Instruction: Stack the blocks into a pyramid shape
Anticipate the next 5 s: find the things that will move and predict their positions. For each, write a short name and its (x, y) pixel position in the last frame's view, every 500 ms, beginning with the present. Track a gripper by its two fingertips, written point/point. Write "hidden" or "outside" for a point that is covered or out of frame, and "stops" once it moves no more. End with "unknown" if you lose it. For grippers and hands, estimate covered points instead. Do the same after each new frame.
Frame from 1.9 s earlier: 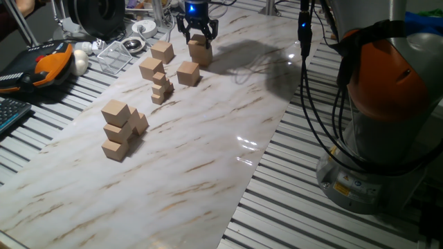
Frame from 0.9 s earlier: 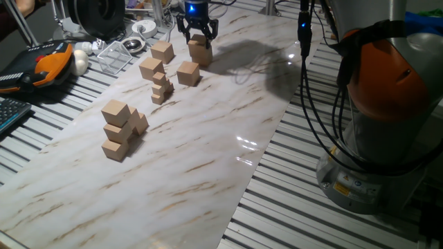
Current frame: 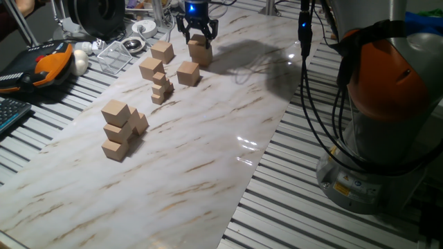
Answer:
wooden cube: (199, 46) (198, 46) (197, 47) (196, 54) stops
gripper: (189, 43)/(206, 47) (188, 43)/(206, 48) (188, 43)/(205, 48) (188, 43)/(205, 48) (187, 42)/(207, 47) (184, 43)/(206, 50) (182, 46)/(204, 53) (182, 47)/(204, 54) (182, 49)/(204, 56) stops

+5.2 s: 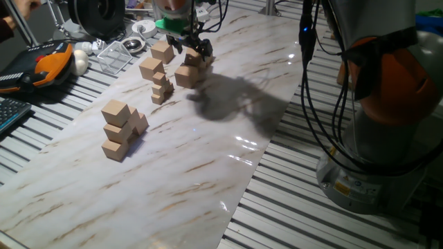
wooden cube: (195, 57) (195, 57) (195, 57) (195, 57) (196, 56) (196, 50) (197, 43) (196, 40) (195, 42) (191, 48) (189, 51)
gripper: (181, 51)/(203, 59) (182, 52)/(204, 59) (183, 52)/(205, 60) (183, 53)/(205, 60) (186, 55)/(203, 60) (187, 55)/(202, 59) (186, 43)/(202, 45) (188, 36)/(204, 39) (187, 39)/(203, 41) (183, 42)/(198, 46) (182, 42)/(197, 46)

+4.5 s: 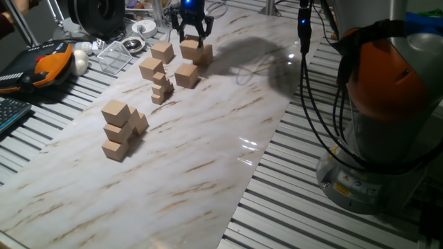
wooden cube: (191, 48) (189, 51) (187, 54) (187, 56) stops
gripper: (183, 42)/(198, 46) (182, 42)/(197, 46) (180, 46)/(195, 51) (180, 49)/(195, 53) stops

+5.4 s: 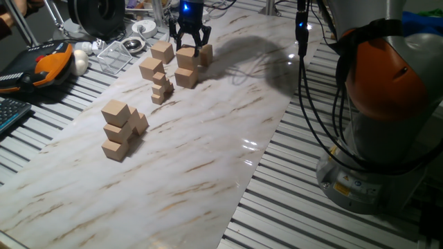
gripper: (179, 52)/(194, 56) (178, 51)/(196, 56) (177, 49)/(199, 55) (177, 46)/(199, 52) (177, 36)/(200, 41) (184, 34)/(200, 37) (194, 33)/(198, 34) (201, 33)/(201, 33) (206, 36)/(206, 36) (211, 38)/(211, 38) (211, 39)/(211, 39)

